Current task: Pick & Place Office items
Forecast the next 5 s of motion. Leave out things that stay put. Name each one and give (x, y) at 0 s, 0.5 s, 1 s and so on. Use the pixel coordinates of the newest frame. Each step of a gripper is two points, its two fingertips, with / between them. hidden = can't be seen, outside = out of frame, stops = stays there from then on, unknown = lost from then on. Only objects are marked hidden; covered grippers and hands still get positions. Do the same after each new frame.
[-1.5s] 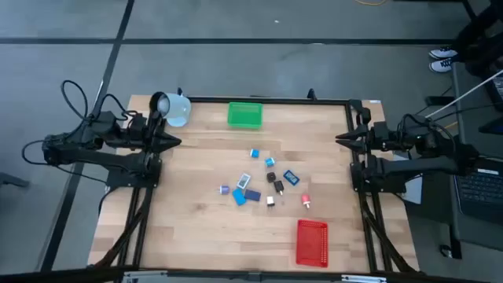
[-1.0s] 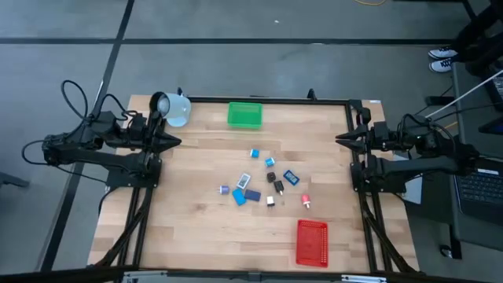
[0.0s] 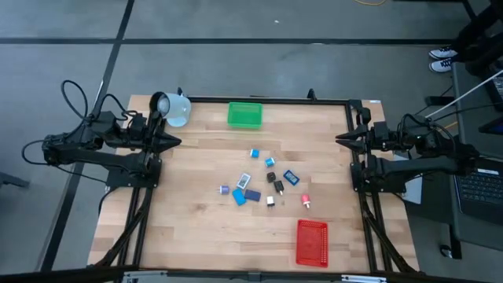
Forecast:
robot's left gripper: (183, 142)/(183, 142) (183, 142)/(183, 142) (183, 129)/(183, 130) (170, 114)/(170, 114) (167, 112)/(167, 112) (170, 109)/(170, 109) (180, 107)/(180, 107) (211, 111)/(213, 120) (230, 142)/(234, 155) (226, 162)/(229, 175) (225, 181)/(225, 194)
robot's right gripper: (336, 142)/(335, 138) (336, 142)/(335, 138) (336, 142)/(335, 138) (335, 142)/(335, 138) (335, 142)/(335, 138) (340, 130)/(339, 127) (331, 119)/(331, 116) (317, 110)/(316, 101) (323, 87)/(324, 82) (318, 91)/(320, 86) (313, 98)/(314, 92)

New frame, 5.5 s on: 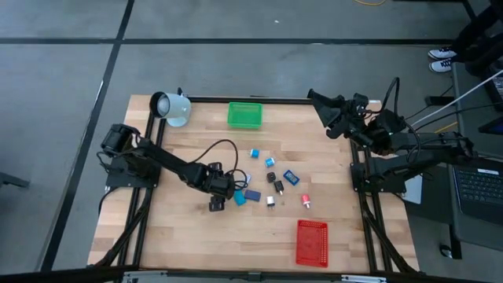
robot's left gripper: (224, 182)/(225, 194) (227, 186)/(228, 192) (254, 152)/(256, 156) (245, 103)/(248, 106) (241, 104)/(244, 107) (247, 101)/(250, 106) (247, 102)/(251, 108) (257, 126)/(256, 138) (257, 146)/(257, 157) (257, 147)/(257, 157) (256, 153)/(256, 158)
robot's right gripper: (312, 100)/(313, 94) (312, 99)/(313, 93) (311, 103)/(311, 96) (313, 97)/(314, 90) (319, 83)/(323, 80) (319, 83)/(324, 80) (318, 84)/(322, 80) (315, 89)/(318, 84) (310, 97)/(312, 90) stops

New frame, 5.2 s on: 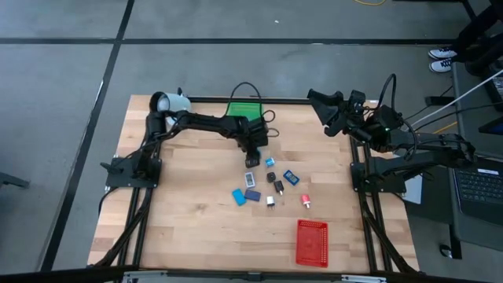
robot's left gripper: (258, 154)/(259, 159) (272, 106)/(274, 111) (242, 103)/(244, 108) (244, 109)/(247, 117) (262, 115)/(263, 123) (269, 144)/(271, 154) (265, 152)/(270, 162) (265, 156)/(270, 166) (268, 155)/(273, 164) (267, 154)/(273, 164) (275, 158)/(277, 162)

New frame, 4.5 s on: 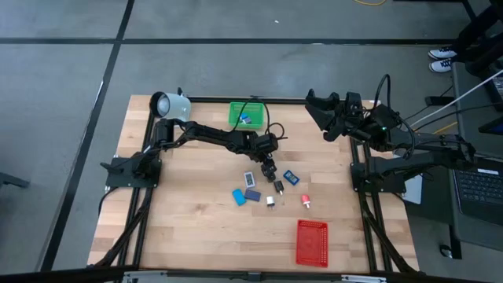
robot's left gripper: (267, 154)/(273, 164) (275, 158)/(277, 162) (283, 123)/(286, 125) (245, 108)/(248, 111) (249, 103)/(254, 110) (263, 132)/(265, 141) (269, 159)/(268, 172) (273, 180)/(266, 192) (280, 191)/(269, 200) (277, 196)/(268, 203) (277, 199)/(270, 206)
robot's right gripper: (306, 105)/(306, 97) (305, 105)/(306, 97) (306, 104)/(307, 96) (307, 99)/(309, 92) (308, 95)/(310, 89) (308, 96)/(310, 89) (305, 103)/(306, 95) (304, 107)/(304, 99) (302, 109)/(301, 101) stops

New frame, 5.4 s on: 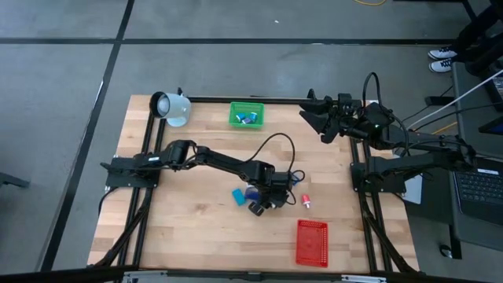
white charger plug: (272, 203) (282, 180) (287, 142) (279, 105) (267, 86) (256, 94) (244, 105) hidden hidden (247, 113) (247, 113)
robot's left gripper: (275, 201)/(271, 206) (289, 184)/(287, 190) (287, 140)/(286, 146) (278, 101)/(279, 105) (272, 84)/(274, 86) (255, 92)/(257, 94) (246, 106)/(249, 109) (252, 107)/(256, 112) (266, 139)/(263, 152) (270, 166)/(266, 180) (269, 164)/(270, 177)
robot's right gripper: (300, 112)/(300, 104) (305, 106)/(303, 99) (331, 99)/(334, 91) (345, 99)/(349, 95) (338, 98)/(344, 95) (338, 98)/(343, 95) (333, 98)/(338, 96) (332, 99)/(336, 96) (330, 101)/(335, 97) (327, 108)/(330, 103) (326, 110)/(328, 105)

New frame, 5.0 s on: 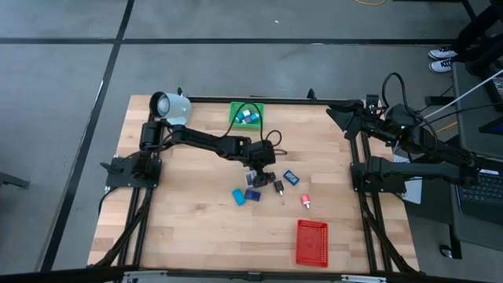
black charger plug: (271, 177) (271, 177) (271, 177) (271, 174) (276, 162) (288, 142) (255, 112) hidden hidden hidden (245, 117)
robot's left gripper: (269, 164)/(270, 177) (272, 171)/(274, 185) (271, 167)/(275, 180) (270, 165)/(274, 177) (271, 166)/(275, 175) (291, 148)/(294, 152) (253, 99)/(257, 102) (241, 105)/(246, 112) (263, 119)/(266, 130) (272, 150)/(283, 155) (271, 174)/(283, 180)

